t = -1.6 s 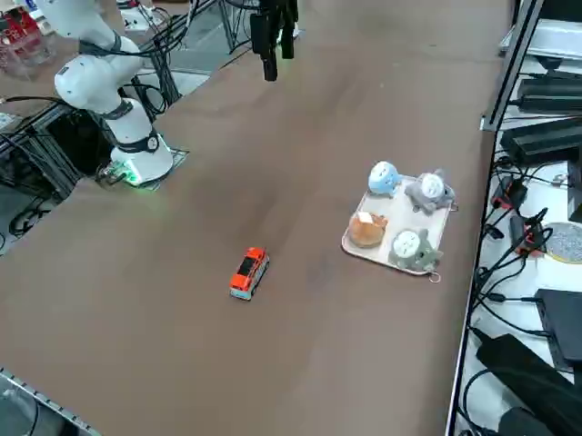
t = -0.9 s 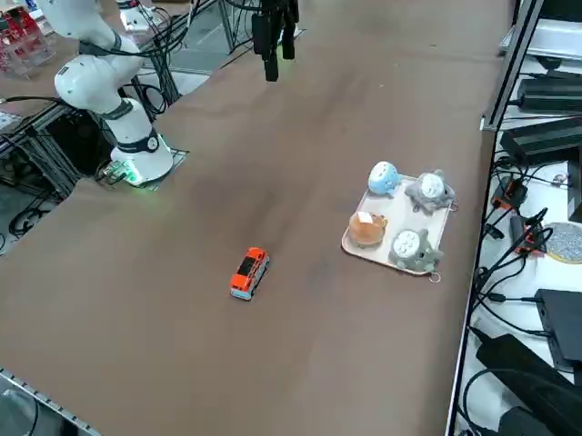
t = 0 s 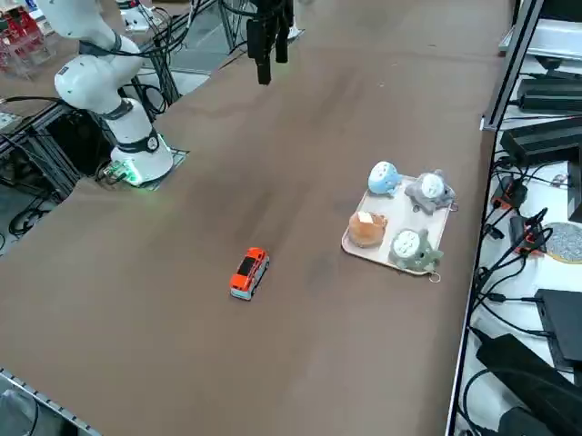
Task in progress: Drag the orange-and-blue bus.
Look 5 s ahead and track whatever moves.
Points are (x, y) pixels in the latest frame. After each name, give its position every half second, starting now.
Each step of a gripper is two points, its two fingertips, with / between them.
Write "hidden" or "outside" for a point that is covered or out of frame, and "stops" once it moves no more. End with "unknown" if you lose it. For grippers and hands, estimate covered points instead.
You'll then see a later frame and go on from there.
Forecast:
orange-and-blue toy bus: (249, 273) (249, 273) (249, 273) (249, 273) (249, 273) (249, 273) (249, 273) (249, 273) (249, 273) (250, 273) (262, 259)
gripper: (265, 84)/(282, 63) (234, 100)/(258, 80) (170, 138)/(209, 117) (161, 197)/(206, 184) (231, 218)/(272, 217) (244, 241)/(282, 245) (230, 258)/(266, 265) (229, 264)/(262, 271) (231, 268)/(262, 274) (239, 269)/(260, 274) (241, 268)/(260, 273)

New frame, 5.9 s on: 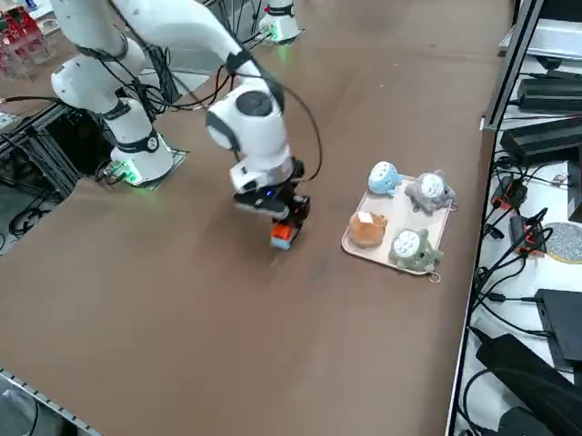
orange-and-blue toy bus: (289, 225) (307, 198) (318, 178) (325, 162) (327, 155) (330, 148) stops
gripper: (280, 222)/(299, 227) (299, 196)/(317, 200) (309, 177)/(327, 181) (319, 159)/(336, 162) (323, 149)/(339, 152) (324, 146)/(340, 149) (324, 144)/(341, 147) (316, 145)/(341, 151) (314, 140)/(339, 145) (313, 113)/(340, 120) (306, 95)/(338, 102)

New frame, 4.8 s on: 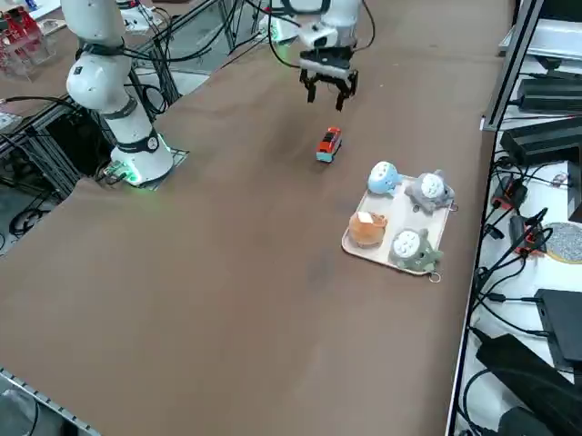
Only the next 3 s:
gripper: (311, 102)/(340, 110) (298, 97)/(331, 101) (281, 107)/(310, 99) (282, 116)/(297, 92) (284, 63)/(294, 43) (277, 68)/(287, 47) (276, 71)/(287, 49)

